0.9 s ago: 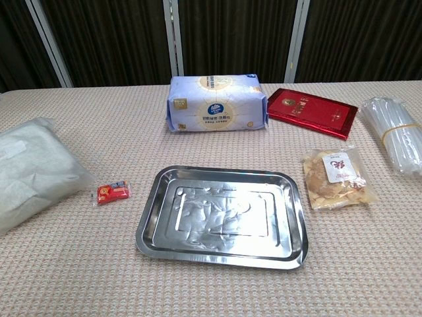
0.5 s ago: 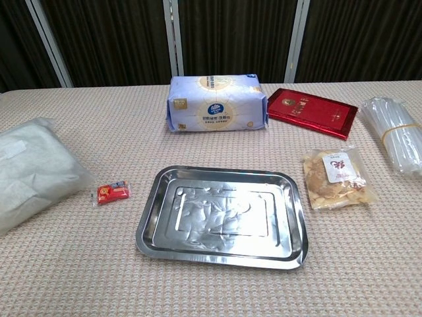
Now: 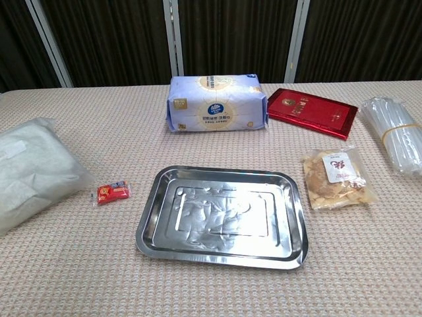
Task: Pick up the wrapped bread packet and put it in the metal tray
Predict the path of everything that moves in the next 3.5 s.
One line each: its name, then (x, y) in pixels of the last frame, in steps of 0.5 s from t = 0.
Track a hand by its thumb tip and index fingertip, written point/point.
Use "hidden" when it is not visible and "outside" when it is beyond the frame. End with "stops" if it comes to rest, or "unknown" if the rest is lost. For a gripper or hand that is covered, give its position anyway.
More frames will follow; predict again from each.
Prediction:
wrapped bread packet: (338, 178) (338, 178) (338, 178) (338, 178) (338, 178) (342, 182) (289, 184) (257, 184)
five-fingered robot hand: outside outside outside (361, 193)/(312, 130) (352, 199)/(305, 143) (345, 197)/(320, 159) (293, 200)/(265, 156) (262, 201)/(233, 155)

